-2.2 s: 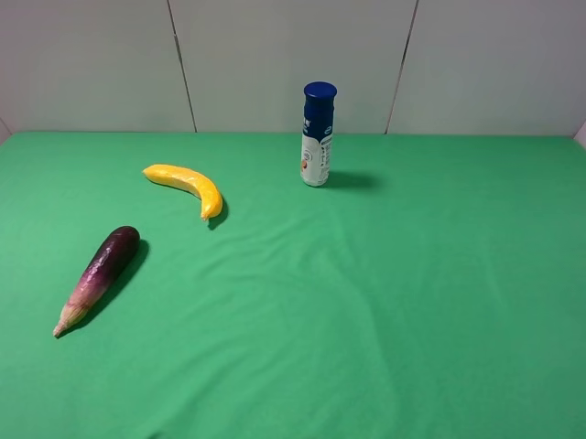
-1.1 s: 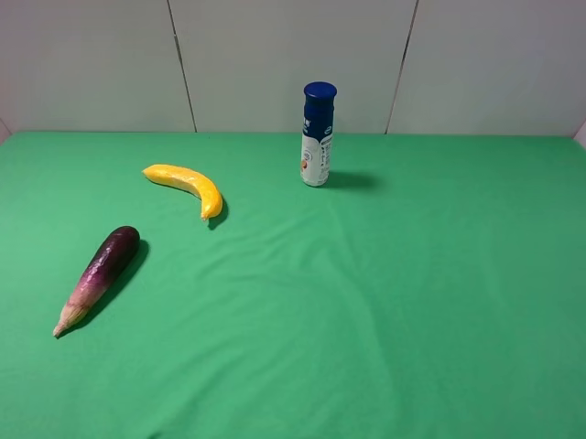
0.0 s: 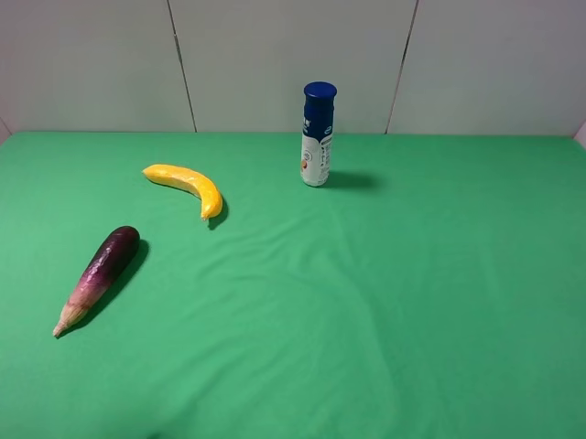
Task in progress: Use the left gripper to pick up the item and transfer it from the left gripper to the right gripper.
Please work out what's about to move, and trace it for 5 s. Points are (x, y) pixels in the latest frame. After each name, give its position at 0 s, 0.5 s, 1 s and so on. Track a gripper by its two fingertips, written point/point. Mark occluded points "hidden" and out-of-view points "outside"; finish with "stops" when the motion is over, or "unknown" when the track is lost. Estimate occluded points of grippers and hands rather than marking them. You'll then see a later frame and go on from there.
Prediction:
yellow banana: (190, 185) (190, 185) (190, 185) (190, 185) (190, 185) (190, 185) (190, 185) (190, 185) (186, 186) (183, 182) (181, 156)
left gripper: outside (0, 163)/(72, 144) (56, 172)/(131, 153) (130, 191)/(205, 173) (167, 208)/(235, 188) (184, 218)/(247, 197) (183, 224)/(245, 204) (194, 223)/(236, 209) (198, 220)/(229, 210) (199, 213)/(222, 208) (185, 185)/(211, 186)

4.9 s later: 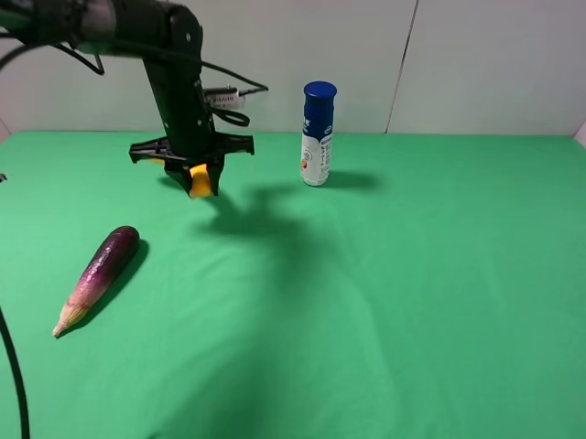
yellow banana: (184, 166) (173, 122) (203, 109) (233, 110) (258, 117) (322, 136) (378, 172) (391, 186) (401, 190) stops
left gripper: (191, 195)/(216, 195) (164, 153)/(196, 160) (183, 131)/(215, 143) (208, 127)/(238, 143) (230, 137)/(257, 155) (279, 168)/(296, 189) (318, 190)/(326, 218) (331, 201)/(332, 231) (336, 203)/(336, 236) stops
right gripper: outside outside outside outside outside outside outside (570, 105)/(540, 179) (488, 106)/(509, 180) (468, 106)/(496, 168) (468, 107)/(488, 151)

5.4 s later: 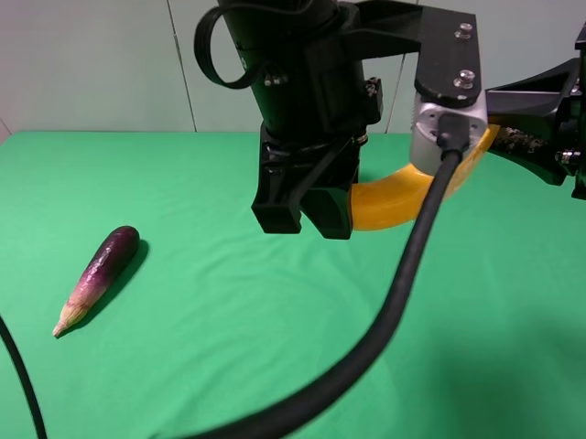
yellow banana: (405, 191) (406, 198) (407, 202) (407, 201) (407, 202) (407, 203) (409, 209) (411, 220) (414, 232) (421, 243) (436, 253)
left gripper: (337, 204)/(337, 237) (351, 190)/(340, 264) (360, 177)/(343, 278) (361, 167)/(345, 273) outside outside outside outside outside outside outside
right gripper: (467, 107)/(482, 138) (468, 108)/(482, 139) (469, 108)/(482, 139) (468, 108)/(481, 139) (464, 109)/(479, 140) (460, 111)/(477, 141) (457, 116)/(475, 146) (455, 128)/(474, 156) (453, 140)/(474, 166) (455, 153)/(476, 176) (463, 169)/(482, 187)

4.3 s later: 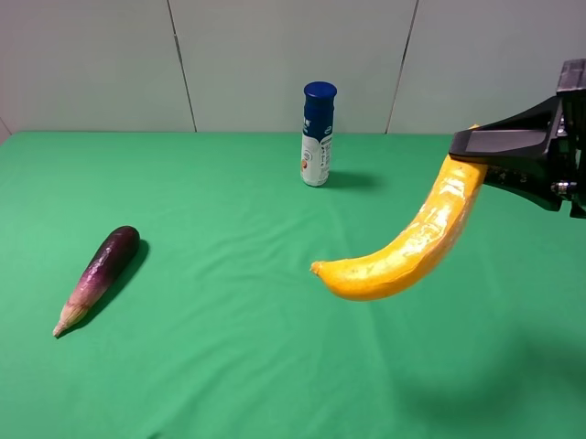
yellow banana: (416, 240) (430, 250) (445, 260) (456, 246) (468, 219) (446, 218) (426, 221) (422, 243) (422, 268) (429, 267) (432, 270)
right gripper: (452, 147)/(473, 172) (460, 163)/(480, 183) (468, 179)/(486, 194) (468, 170)/(489, 181) (470, 149)/(492, 156) (437, 155)/(462, 159) (409, 165)/(435, 166) (400, 192)/(426, 193) (396, 220)/(422, 221) (385, 220)/(429, 229) (381, 215)/(431, 227)

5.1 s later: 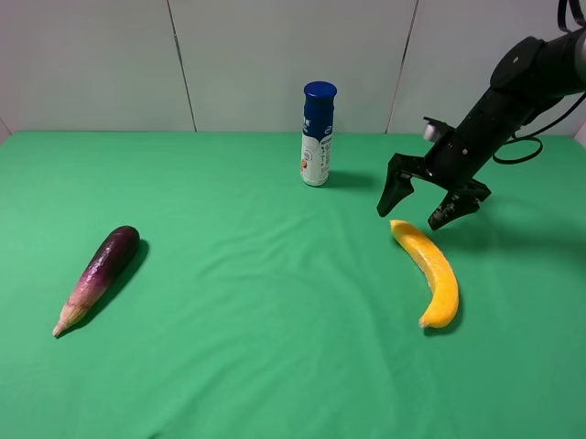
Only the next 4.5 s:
right gripper: (380, 214)/(431, 227) (400, 180)/(455, 192) (435, 157)/(501, 167) (482, 142)/(552, 154) (536, 142)/(584, 158) outside outside outside outside outside

